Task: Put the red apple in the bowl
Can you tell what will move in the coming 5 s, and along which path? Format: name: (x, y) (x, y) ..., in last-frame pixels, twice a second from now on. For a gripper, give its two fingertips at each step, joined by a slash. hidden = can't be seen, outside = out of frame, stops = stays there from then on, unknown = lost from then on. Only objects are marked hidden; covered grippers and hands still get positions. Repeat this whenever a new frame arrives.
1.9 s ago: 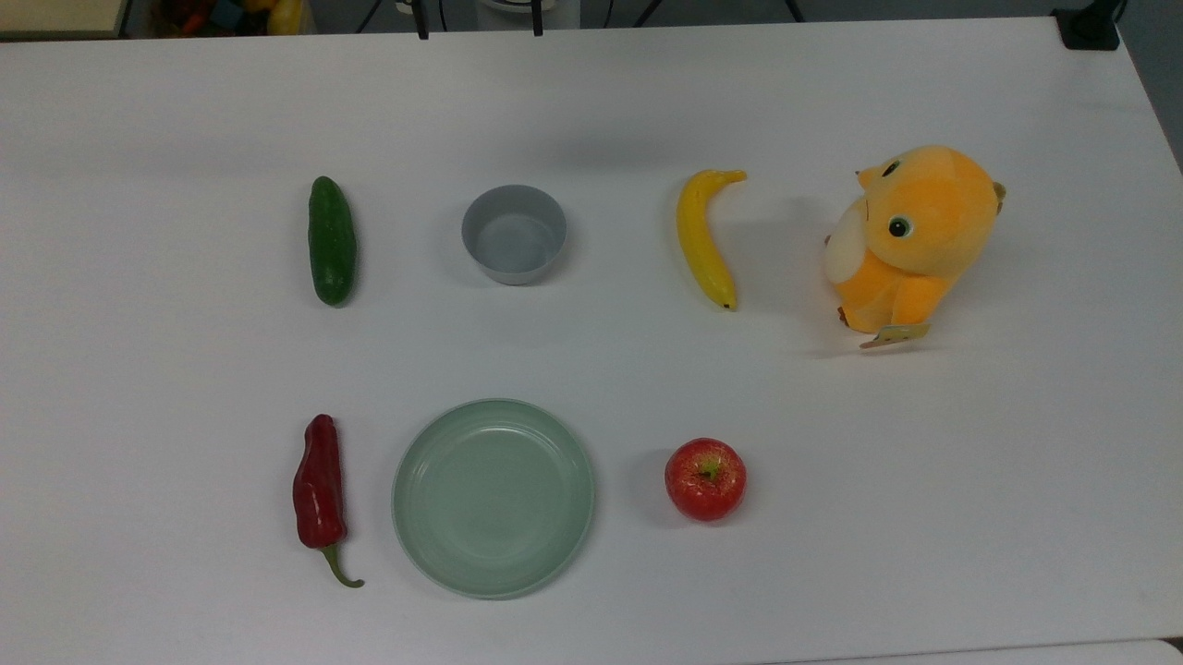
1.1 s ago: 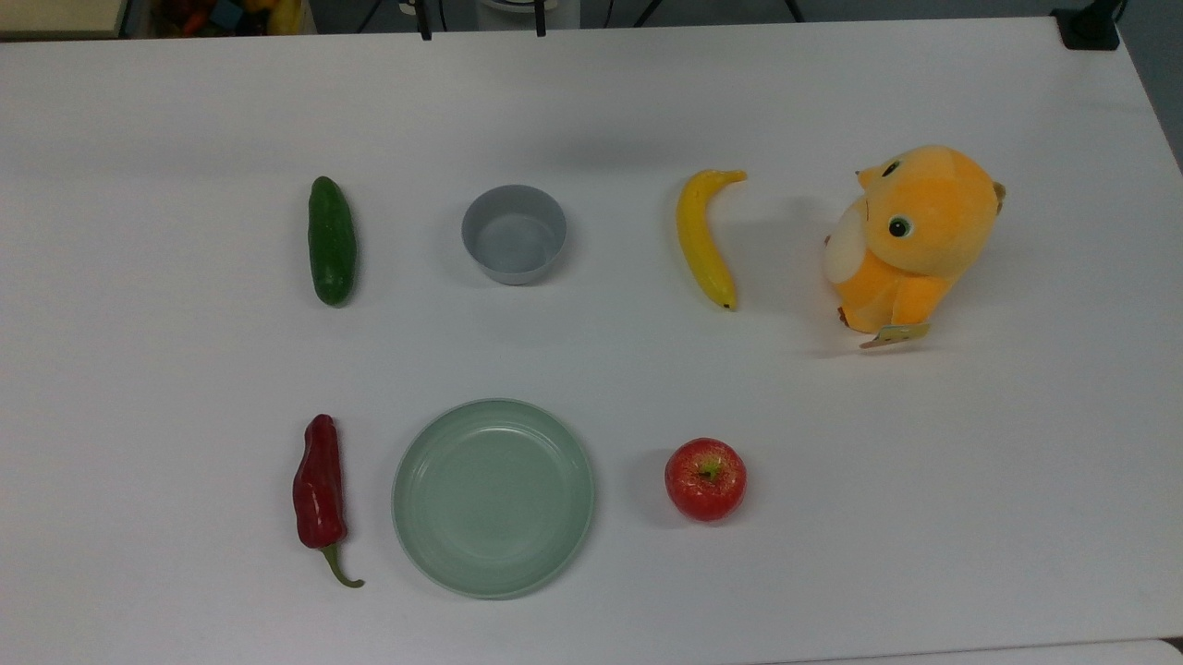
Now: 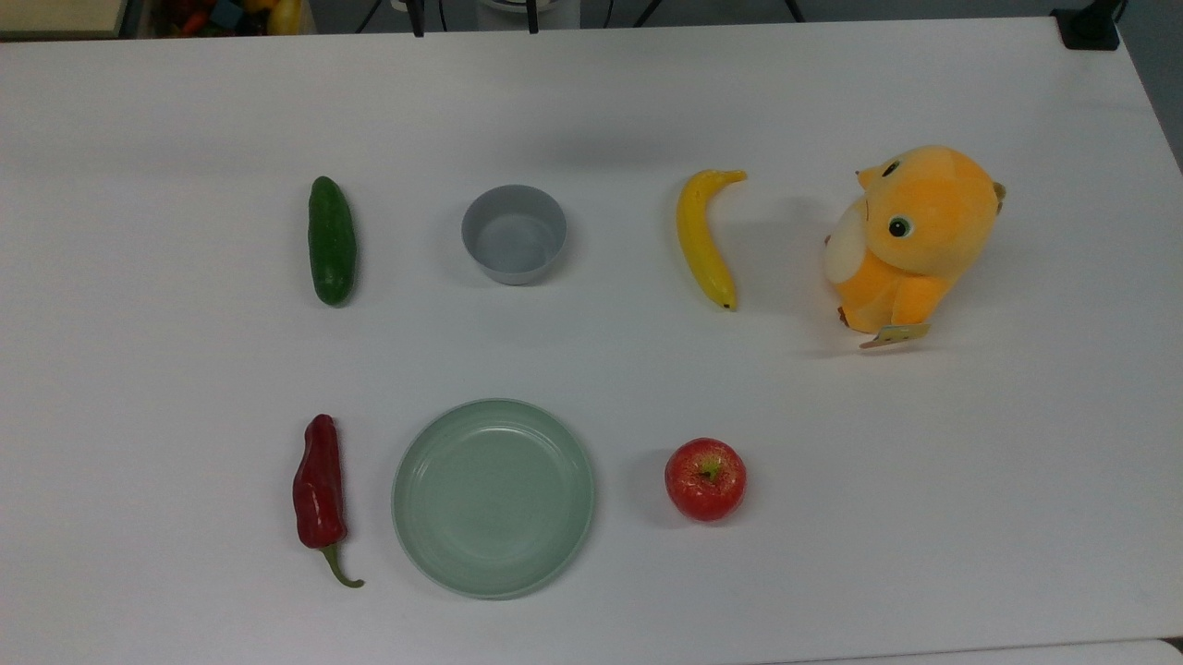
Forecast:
red apple: (706, 480) (706, 480) (706, 480) (706, 480) (706, 480) (706, 480) (706, 480) (706, 480) (704, 491) (705, 526) (708, 530)
gripper: (426, 37)/(528, 35) (420, 39)/(522, 38) (435, 86)/(535, 84) (488, 199)/(594, 202) (559, 322)/(663, 324) (633, 410)/(732, 406) (663, 457)/(754, 447) (660, 465)/(748, 458) (653, 466)/(738, 466) (678, 477)/(711, 476) (684, 478)/(704, 478)

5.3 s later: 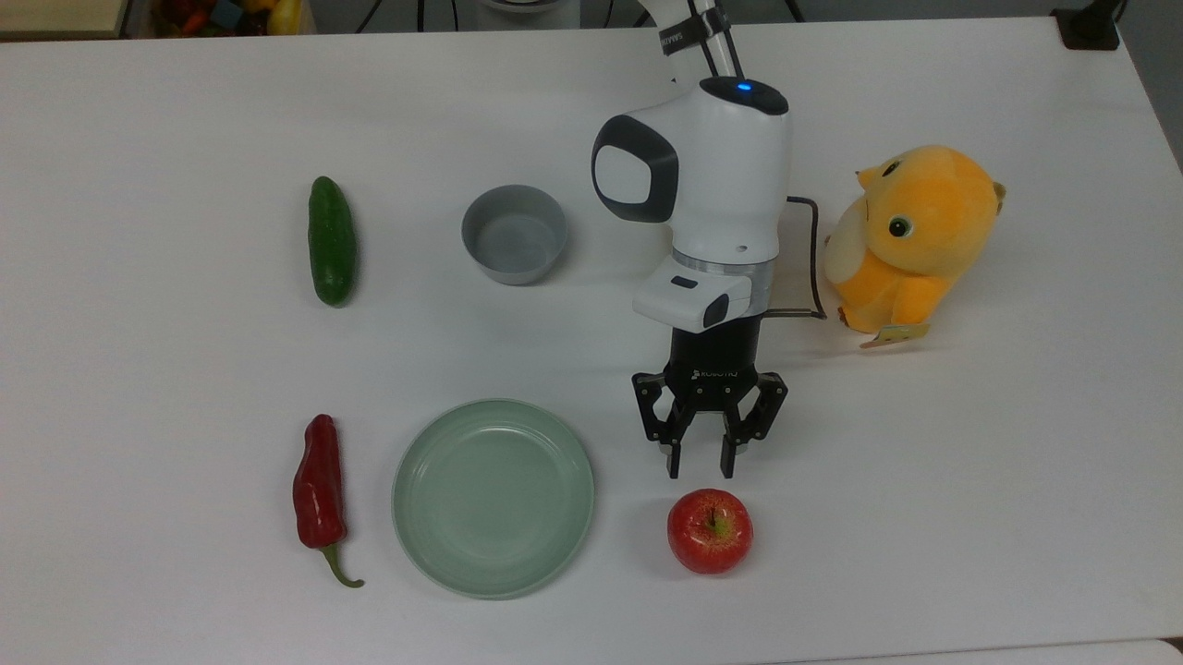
red apple: (710, 532) (710, 532) (709, 532) (708, 534) (711, 535) (722, 521) (692, 440) (617, 280) (546, 161) (502, 176) (493, 217)
gripper: (673, 475)/(720, 475) (658, 472)/(749, 472) (654, 515)/(742, 513) (658, 532)/(744, 528) (667, 536)/(742, 532) (674, 534)/(749, 529) (641, 452)/(728, 458) (570, 268)/(655, 289) (507, 147)/(585, 149) (458, 177)/(528, 171) (459, 220)/(527, 216)

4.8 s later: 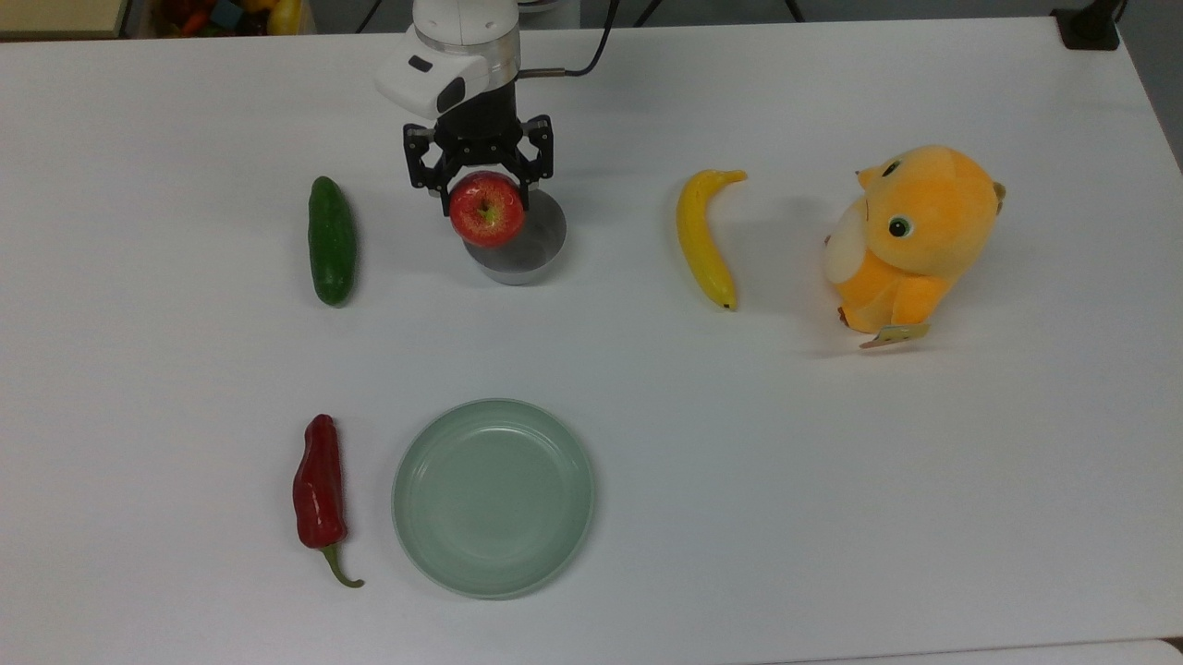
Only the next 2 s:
red apple: (488, 209) (498, 223) (505, 227) stops
gripper: (454, 209)/(522, 204) (469, 227)/(535, 222) (466, 226)/(545, 223) (468, 194)/(551, 191) (454, 48)/(553, 41)

